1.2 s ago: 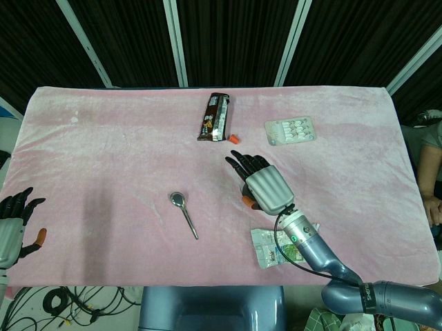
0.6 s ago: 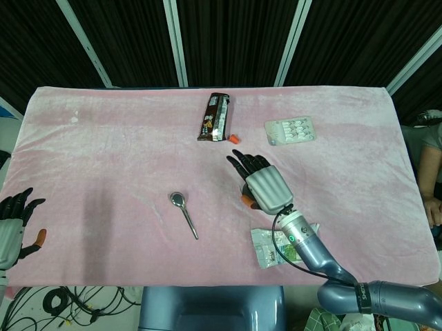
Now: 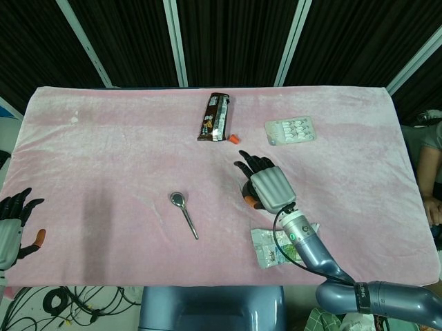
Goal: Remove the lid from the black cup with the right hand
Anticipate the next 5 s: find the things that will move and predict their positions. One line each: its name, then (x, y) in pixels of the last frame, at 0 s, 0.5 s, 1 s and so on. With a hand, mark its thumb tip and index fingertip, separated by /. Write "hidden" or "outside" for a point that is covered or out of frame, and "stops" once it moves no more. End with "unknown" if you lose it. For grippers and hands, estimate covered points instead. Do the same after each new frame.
round black cup lid: (259, 187) (259, 187) (259, 187) (259, 187) (259, 187) (259, 187) (258, 185) (270, 184) (300, 187) (307, 201) (303, 206)
right robot hand: (245, 197)/(234, 163) (258, 190)/(254, 168) (260, 188)/(259, 172) (260, 190)/(260, 178) (258, 189)/(260, 182) (258, 188)/(259, 182) (257, 186)/(258, 180) (268, 184)/(269, 179) (299, 188)/(300, 183) (306, 202)/(307, 197) (305, 208)/(307, 183)

